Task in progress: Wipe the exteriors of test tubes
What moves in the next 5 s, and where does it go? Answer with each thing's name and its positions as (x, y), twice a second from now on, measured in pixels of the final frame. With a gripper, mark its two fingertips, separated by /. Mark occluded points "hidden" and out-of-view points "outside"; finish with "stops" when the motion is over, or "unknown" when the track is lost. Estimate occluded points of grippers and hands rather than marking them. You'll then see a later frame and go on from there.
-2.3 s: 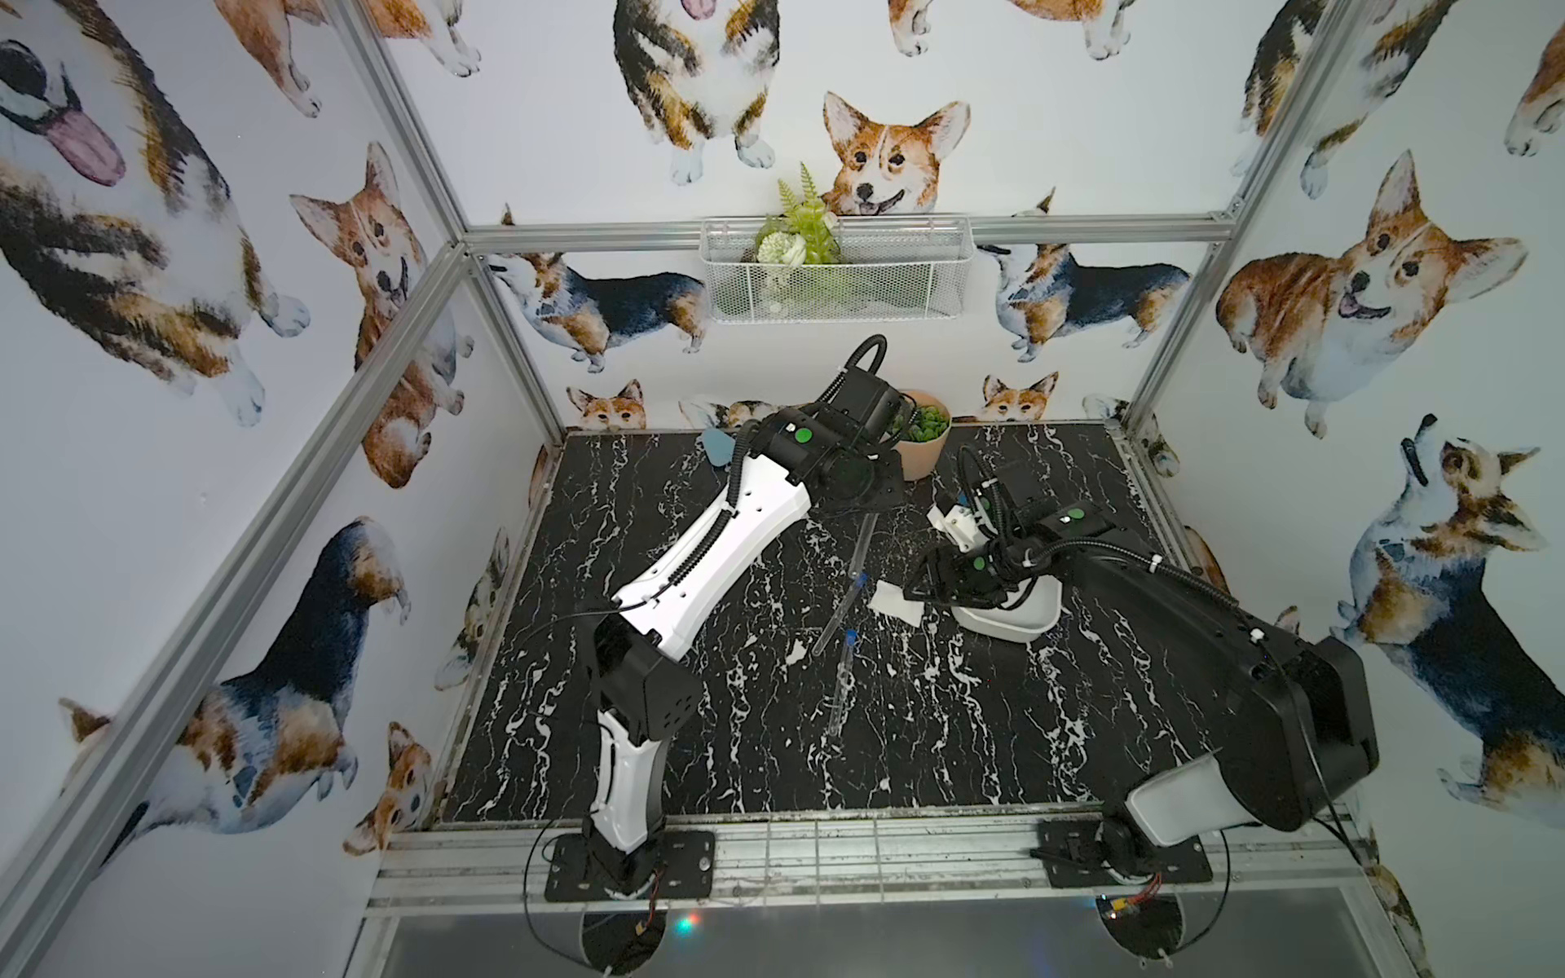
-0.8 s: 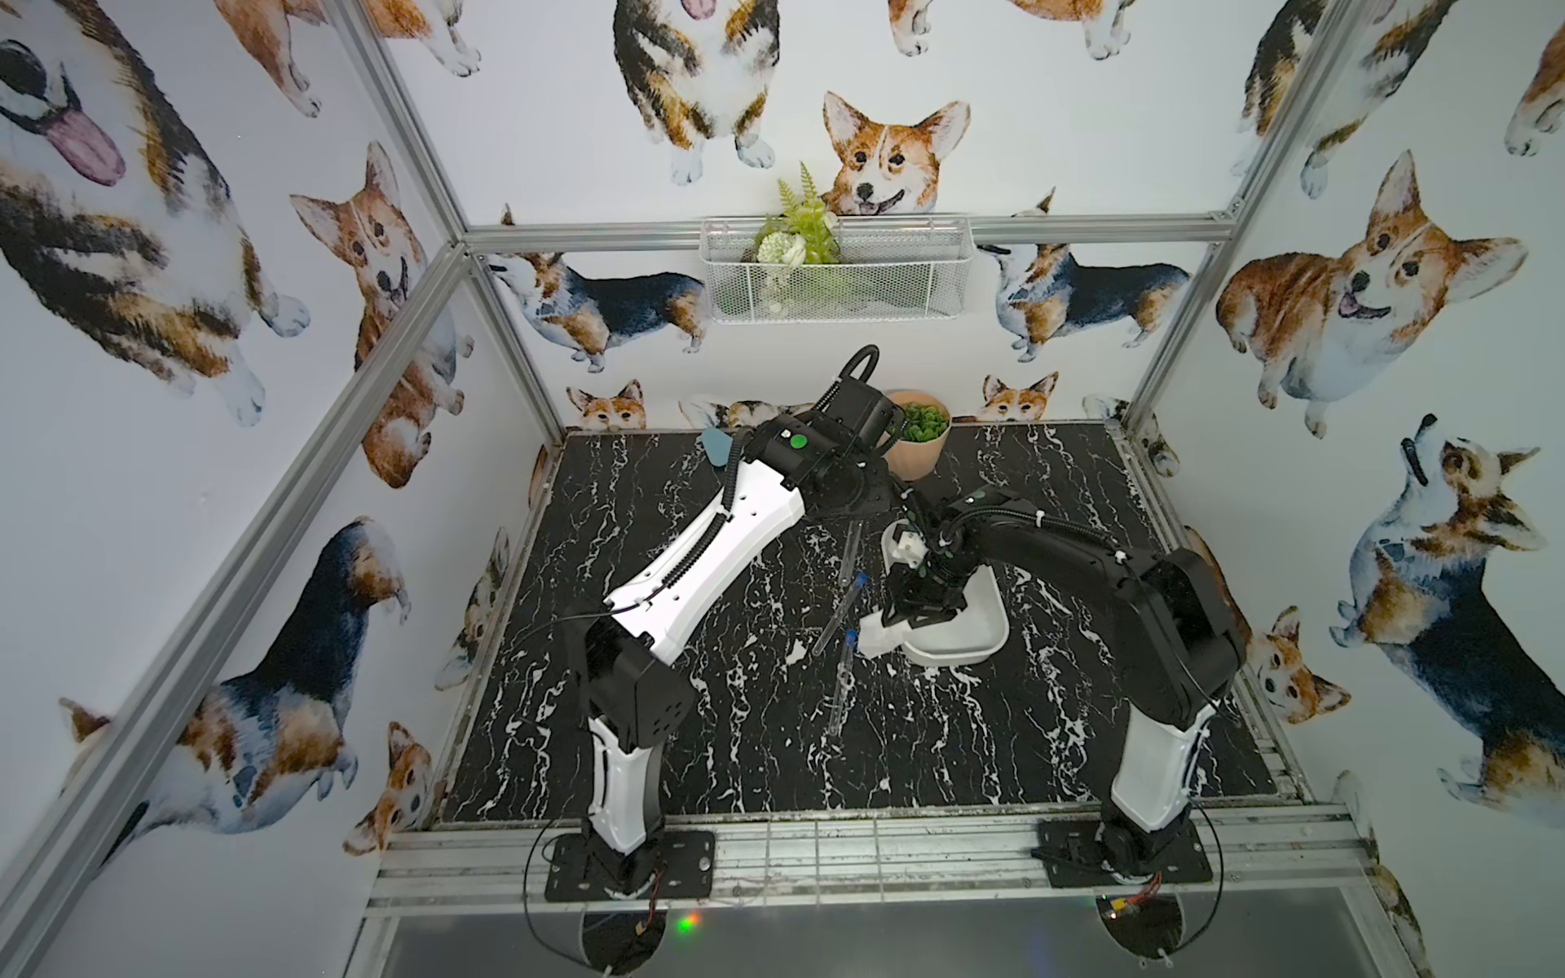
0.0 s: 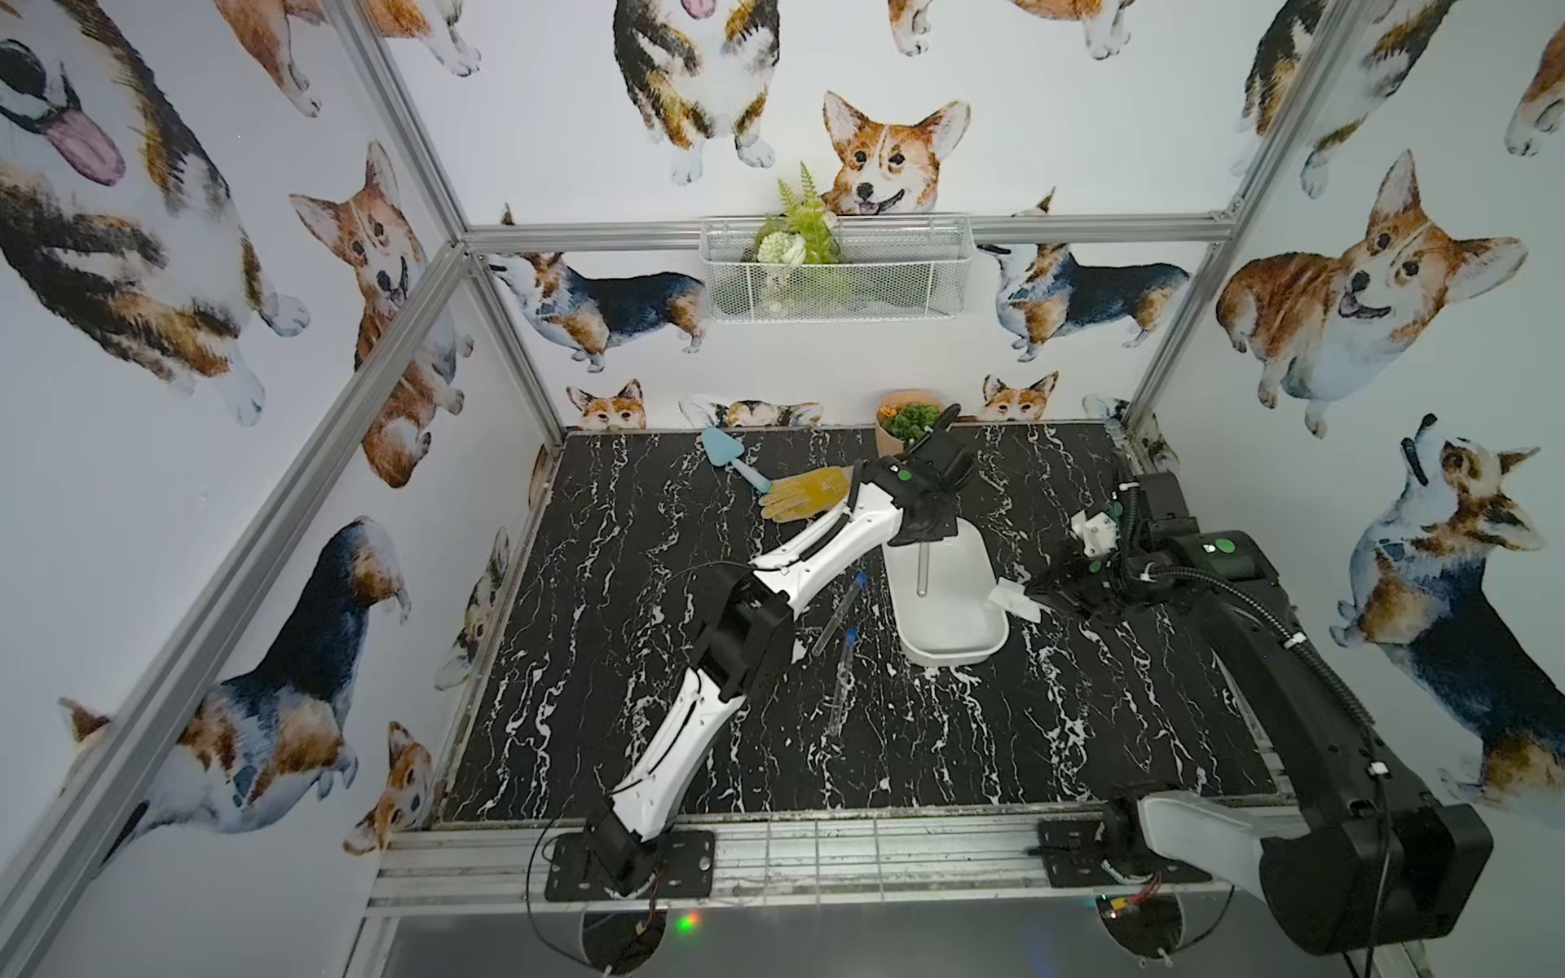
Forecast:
blue-capped test tube: (924, 557) (926, 576) (928, 594) stops
white wiping cloth: (1015, 599) (997, 590) (980, 581) (939, 557) (882, 523) (857, 548) (849, 572) stops
left gripper: (917, 538)/(934, 538) (898, 521)/(921, 523) (878, 503)/(908, 507) (858, 506)/(890, 512) (838, 522)/(870, 529) (801, 530)/(832, 535) (793, 569)/(825, 574) (813, 620)/(845, 626) (839, 660)/(871, 667) (832, 678)/(859, 683) (838, 677)/(853, 680)
right gripper: (1025, 587)/(1027, 594) (1005, 578)/(1008, 585) (986, 568)/(988, 576) (944, 545)/(946, 553) (887, 513)/(887, 520) (881, 519)/(885, 534) (886, 544)/(901, 563) (898, 574)/(922, 591) (922, 599)/(949, 614) stops

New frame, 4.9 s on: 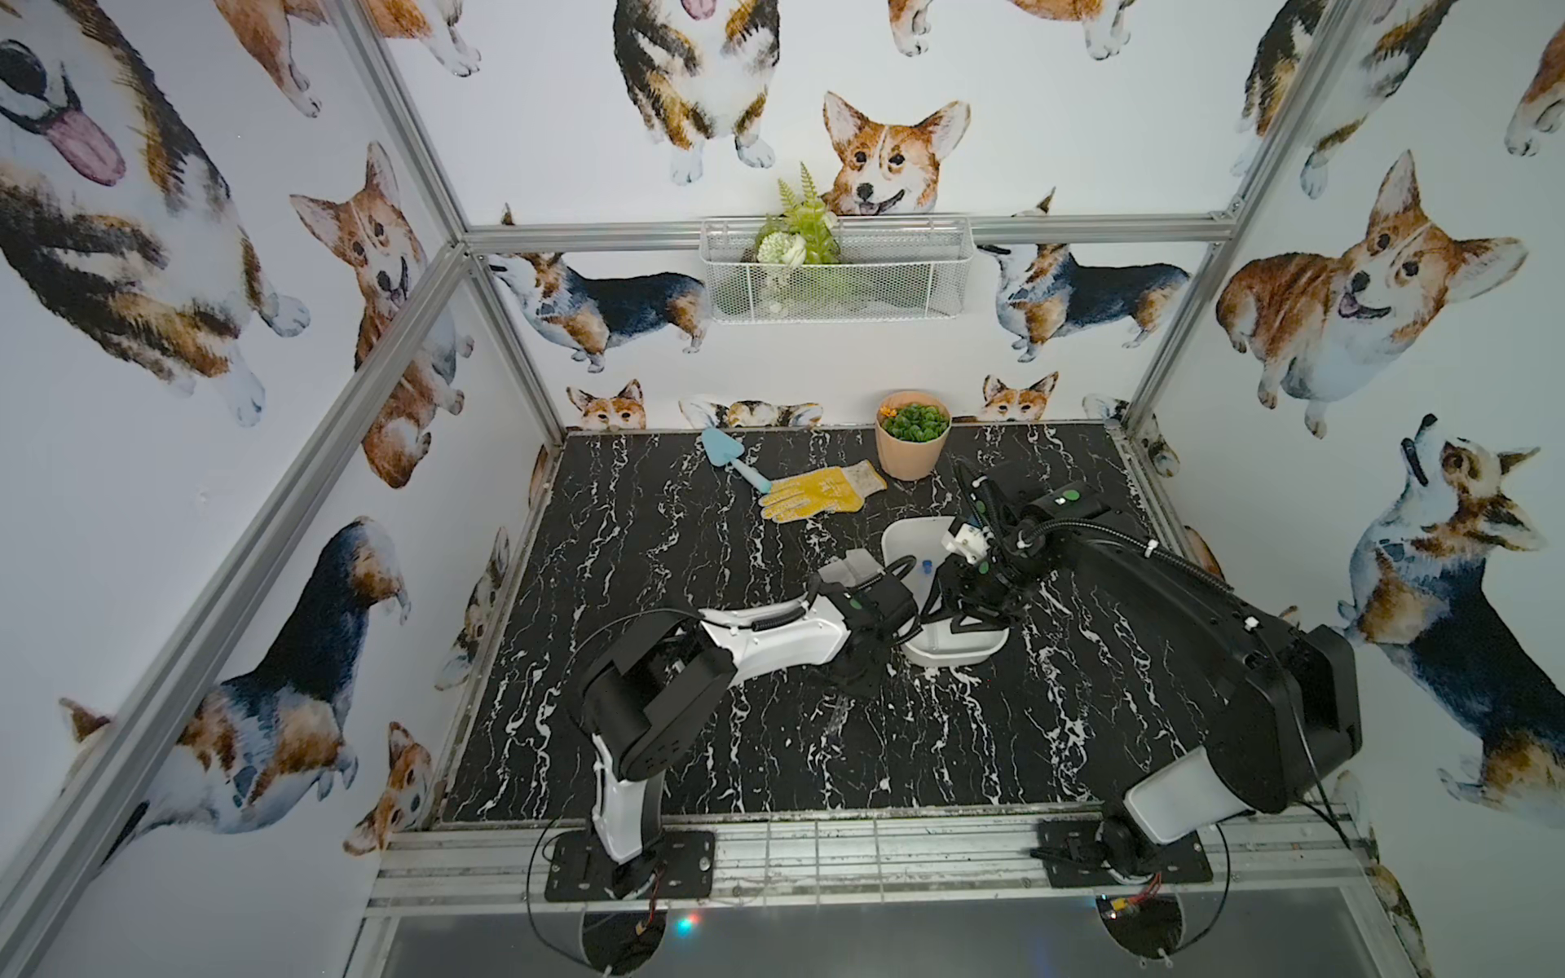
blue-capped test tube: (844, 682) (851, 663) (863, 611) (873, 592) (883, 589) (880, 587) hidden hidden hidden hidden (826, 655)
left gripper: (836, 682)/(851, 685) (846, 658)/(861, 660) (858, 609)/(873, 611) (866, 587)/(880, 589) (875, 582)/(890, 584) (873, 579)/(888, 582) (874, 579)/(888, 583) (875, 577)/(888, 584) (873, 579)/(886, 586) (841, 577)/(849, 589) (756, 597)/(773, 587)
right gripper: (927, 614)/(951, 631) (932, 579)/(956, 599) (912, 553)/(924, 575) (893, 543)/(900, 562) (890, 540)/(897, 560) (887, 541)/(893, 556) (883, 534)/(888, 544) (879, 519)/(884, 529) (878, 516)/(883, 526) (917, 491)/(929, 509) (885, 523)/(900, 545)

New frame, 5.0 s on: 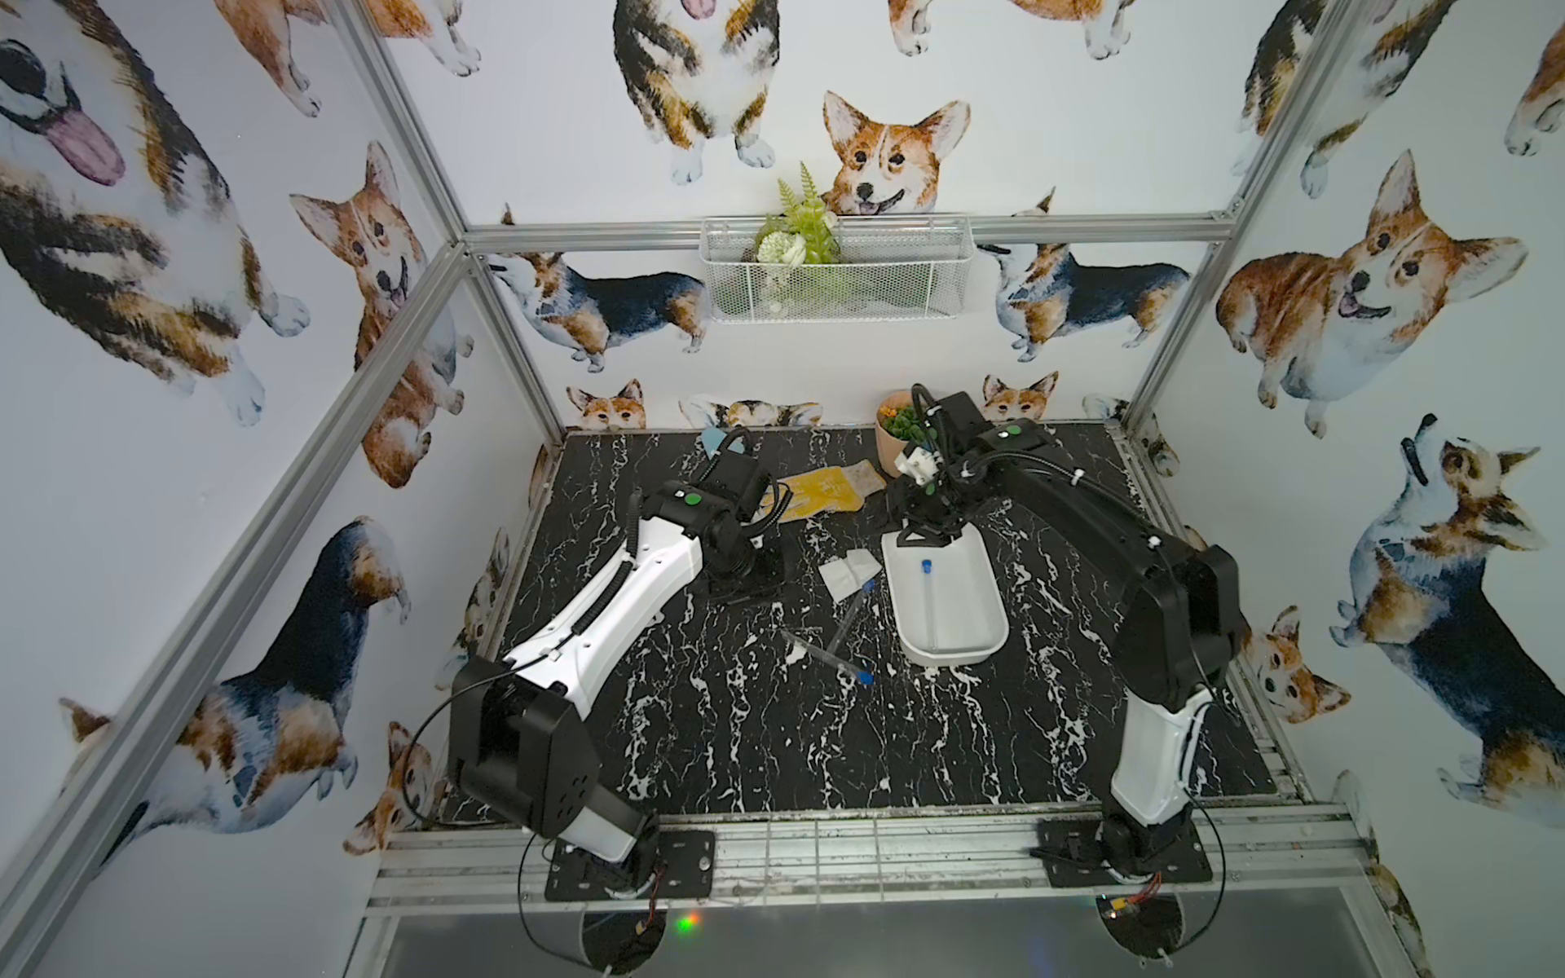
blue-capped test tube: (826, 655) (809, 736) (763, 780) (766, 776) (769, 772) (793, 751) (793, 703) (776, 654) (766, 646) (761, 639) (762, 625)
left gripper: (756, 597)/(773, 587) (751, 601)/(775, 589) (670, 628)/(704, 604) (657, 626)/(691, 601) (643, 624)/(678, 598) (654, 622)/(688, 594) (707, 611)/(738, 582) (737, 597)/(768, 574) (740, 594)/(764, 581) (737, 591)/(753, 584) (730, 582)/(745, 574)
right gripper: (885, 523)/(900, 545) (853, 557)/(880, 570) (807, 692)/(834, 711) (784, 724)/(810, 742) (760, 755)/(787, 773) (784, 759)/(801, 764) (788, 704)/(803, 707) (771, 649)/(783, 655) (758, 642)/(770, 651) (768, 621)/(784, 631) (797, 584)/(819, 596)

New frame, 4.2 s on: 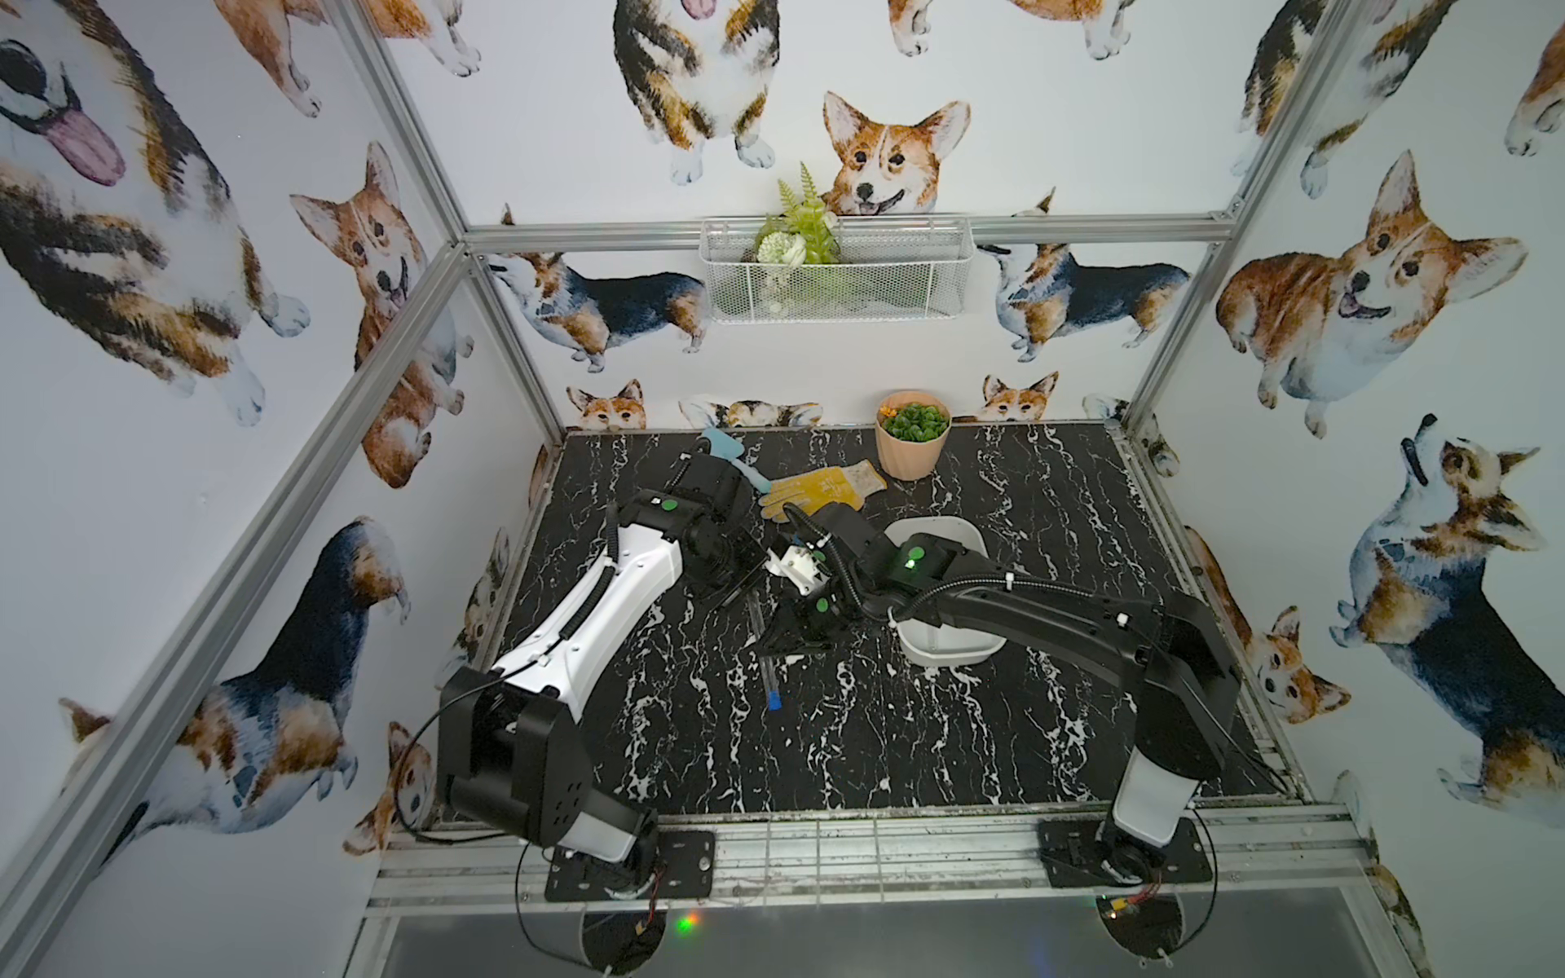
blue-capped test tube: (760, 648) (761, 634) (762, 620) (758, 615) (755, 616) (754, 603) (748, 587) (739, 572) (739, 584) (737, 587) (731, 595)
white wiping cloth: hidden hidden hidden (849, 572) (847, 574) (836, 560) (806, 564) (768, 587) (737, 558) (755, 595) (745, 590)
left gripper: (741, 597)/(758, 589) (734, 587)/(750, 580) (728, 578)/(741, 570) (719, 576)/(731, 568) (715, 575)/(728, 568) (716, 560)/(729, 553) (716, 541)/(729, 534) (714, 521)/(729, 516) (714, 533)/(729, 528) (712, 537)/(727, 532) (706, 546)/(721, 541)
right gripper: (751, 643)/(763, 653) (780, 606)/(798, 617) (809, 570)/(833, 581) (830, 555)/(858, 562) (840, 570)/(857, 572) (835, 557)/(843, 562) (808, 559)/(814, 566) (773, 582)/(778, 589) (742, 549)/(747, 557) (751, 594)/(756, 601) (735, 590)/(740, 597)

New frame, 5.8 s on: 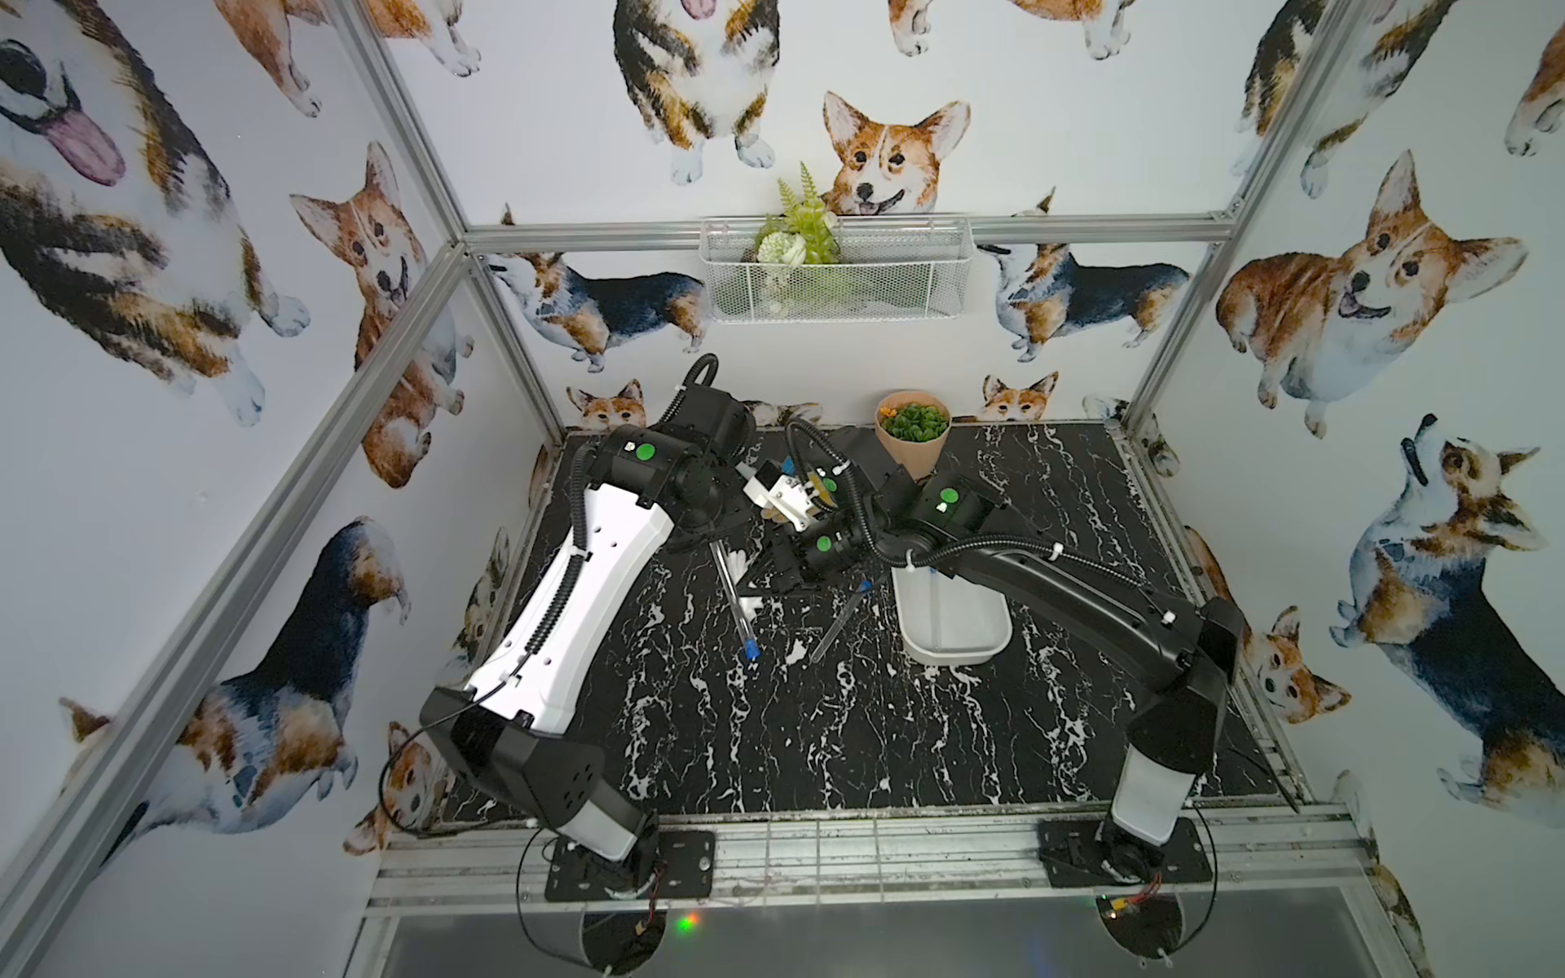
blue-capped test tube: (731, 594) (729, 599) (736, 587) (739, 589) (736, 589) (743, 577) (743, 562) (743, 548) (746, 577) stops
white wiping cloth: (743, 584) (731, 567) (758, 601) (746, 579) (739, 577) (770, 616) (754, 594) (739, 572) (751, 572) (757, 584) (763, 578)
left gripper: (707, 545)/(721, 540) (704, 550)/(719, 545) (712, 538)/(726, 533) (712, 540)/(726, 535) (709, 540)/(724, 535) (716, 528)/(731, 523) (716, 518)/(731, 513) (716, 509)/(731, 504) (719, 526)/(734, 521) stops
right gripper: (736, 587)/(741, 594) (712, 565)/(716, 572) (746, 601)/(751, 609) (734, 579)/(739, 587) (724, 577)/(729, 584) (753, 616)/(758, 623) (748, 593)/(753, 600) (743, 570)/(748, 577) (760, 570)/(765, 577) stops

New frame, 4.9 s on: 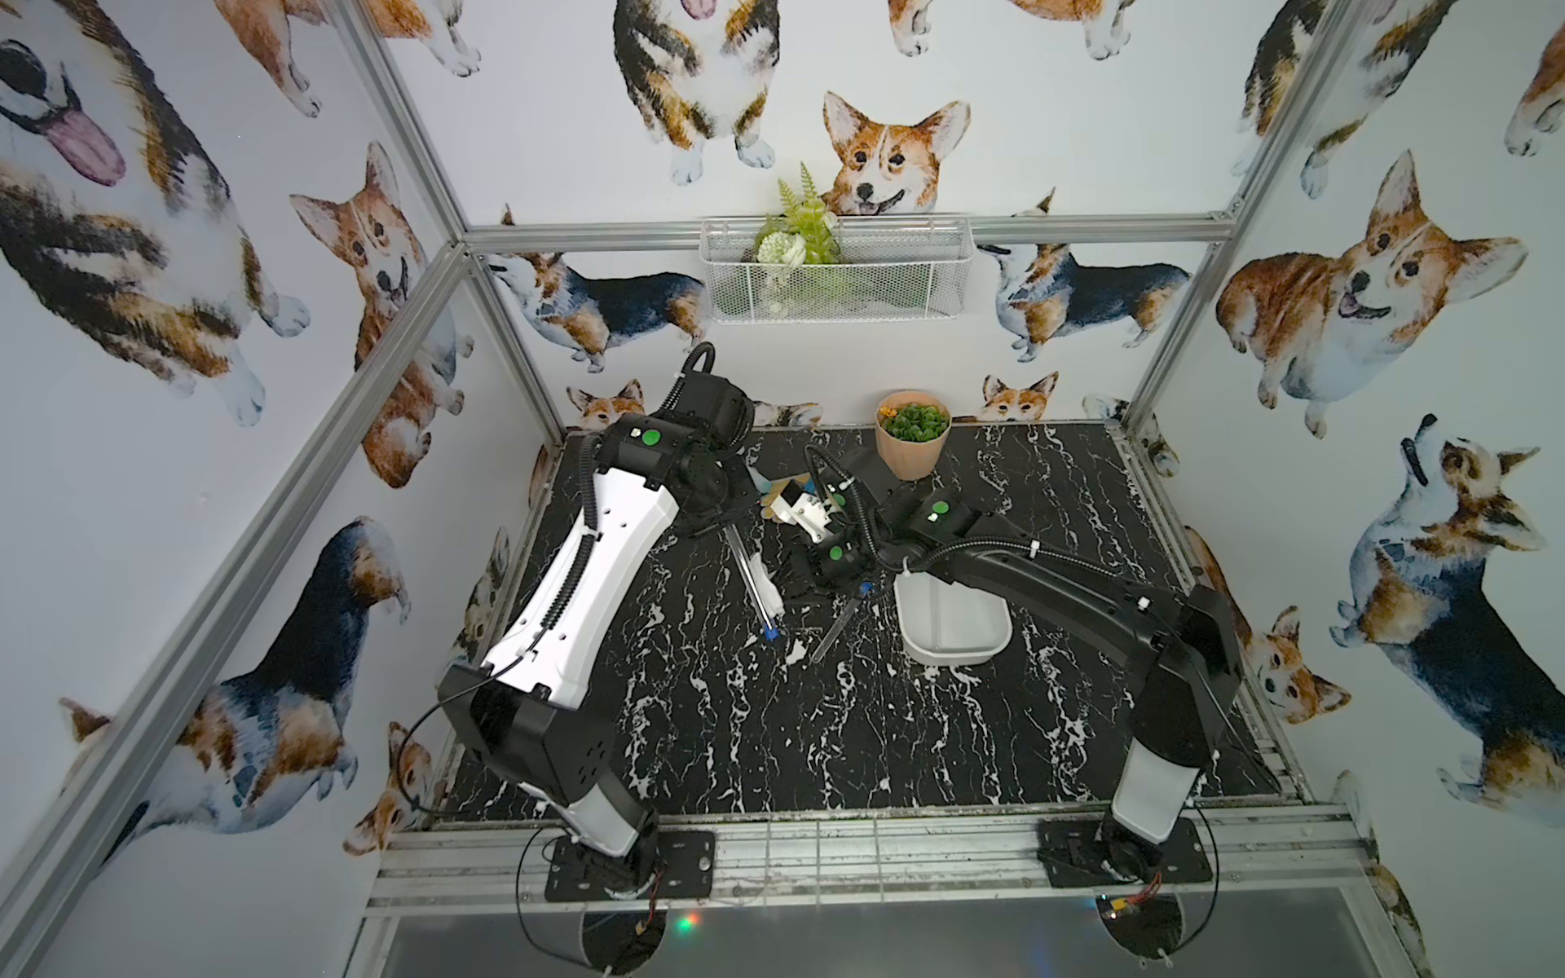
blue-capped test tube: (746, 577) (751, 582) (756, 575) (754, 570) (756, 564) (758, 560) (761, 562) (764, 556) (766, 539) stops
white wiping cloth: (765, 584) (753, 553) (775, 601) (769, 591) (777, 590) (780, 587) (771, 562) (775, 562) (775, 567) (772, 585) (768, 538)
left gripper: (719, 528)/(734, 523) (724, 533)/(739, 528) (726, 526)/(741, 521) (722, 526)/(737, 519) (722, 519)/(737, 512) (726, 514)/(741, 507) (736, 516)/(751, 511) stops
right gripper: (773, 582)/(778, 589) (760, 548)/(765, 555) (782, 599)/(787, 606) (776, 587)/(781, 594) (786, 585)/(791, 593) (789, 584)/(794, 591) (776, 560)/(780, 567) (778, 560)/(783, 567) (772, 566)/(777, 574) (777, 583)/(782, 590) (773, 538)/(778, 545)

